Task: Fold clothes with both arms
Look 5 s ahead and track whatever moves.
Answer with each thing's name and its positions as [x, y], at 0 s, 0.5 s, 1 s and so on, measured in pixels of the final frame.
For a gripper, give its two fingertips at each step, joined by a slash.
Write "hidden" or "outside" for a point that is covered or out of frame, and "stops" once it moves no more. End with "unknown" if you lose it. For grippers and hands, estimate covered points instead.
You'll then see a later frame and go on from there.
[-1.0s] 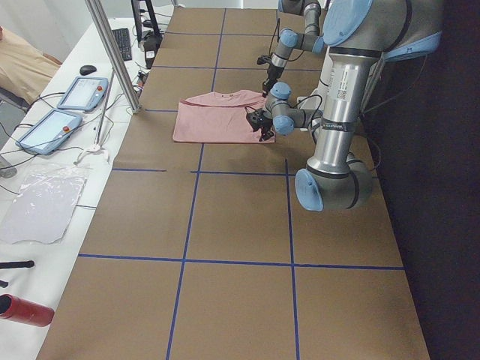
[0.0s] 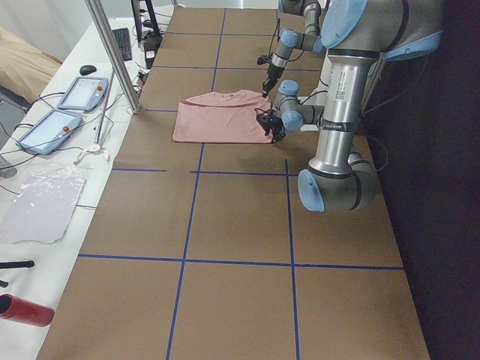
pink shirt: [223, 119] [223, 119] [231, 117] [242, 113] [244, 112] [237, 113] [230, 114] [225, 114] stops
robot's left gripper: [273, 143]/[268, 135] [274, 142]/[270, 138] [274, 136]/[274, 136] [289, 120]/[288, 120] [261, 109]/[261, 109] [221, 119]/[221, 119] [213, 123]/[213, 123] [200, 132]/[200, 132] [180, 142]/[178, 133] [174, 153]/[174, 142] [160, 189]/[166, 176]
robot's right gripper: [264, 97]/[264, 97] [264, 97]/[264, 97] [264, 96]/[264, 96] [277, 82]/[278, 82] [253, 76]/[254, 76] [222, 82]/[222, 82] [213, 84]/[213, 84] [199, 94]/[200, 94] [178, 81]/[188, 78] [179, 55]/[188, 51] [195, 28]/[198, 22]

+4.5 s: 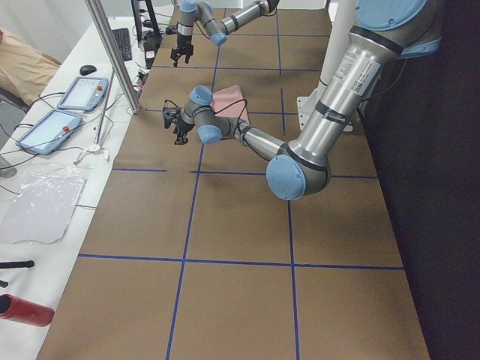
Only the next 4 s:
robot's left gripper: [174, 153]/[174, 142] [160, 188]/[166, 176] [153, 218]/[161, 204] [170, 235]/[177, 217] [190, 245]/[197, 219] [208, 237]/[215, 211] [209, 244]/[215, 218] [208, 241]/[214, 214] [201, 234]/[209, 208]
robot's right gripper: [179, 55]/[188, 52] [195, 28]/[198, 22] [212, 13]/[213, 7] [217, 13]/[218, 7] [220, 14]/[221, 8] [226, 14]/[226, 8] [231, 12]/[231, 6] stops

